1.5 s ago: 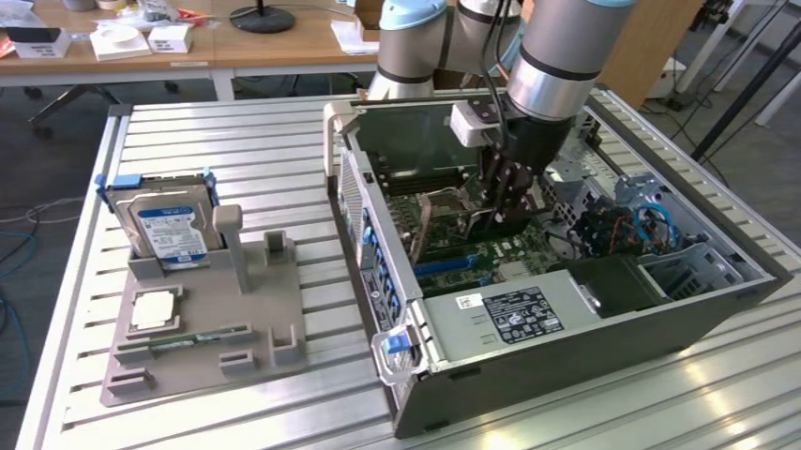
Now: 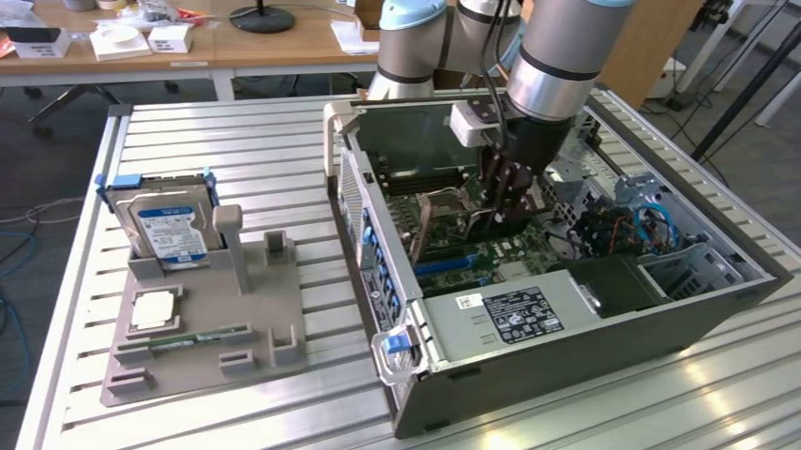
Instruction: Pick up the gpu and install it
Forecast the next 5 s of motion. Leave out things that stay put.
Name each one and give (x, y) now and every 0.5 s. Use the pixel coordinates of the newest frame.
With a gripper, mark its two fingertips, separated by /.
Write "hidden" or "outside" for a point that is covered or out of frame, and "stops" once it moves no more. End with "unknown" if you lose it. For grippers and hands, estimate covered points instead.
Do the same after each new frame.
graphics card: (474, 228) (473, 228) (471, 229) (469, 230) (467, 230) (465, 232) (463, 234) (461, 236) (459, 237) stops
gripper: (498, 221)/(504, 230) (496, 221)/(501, 231) (495, 223)/(501, 232) (495, 223)/(500, 233) (491, 224)/(496, 234) (490, 225)/(496, 235) (489, 228)/(494, 238) (487, 229)/(492, 239) (484, 230)/(489, 240) stops

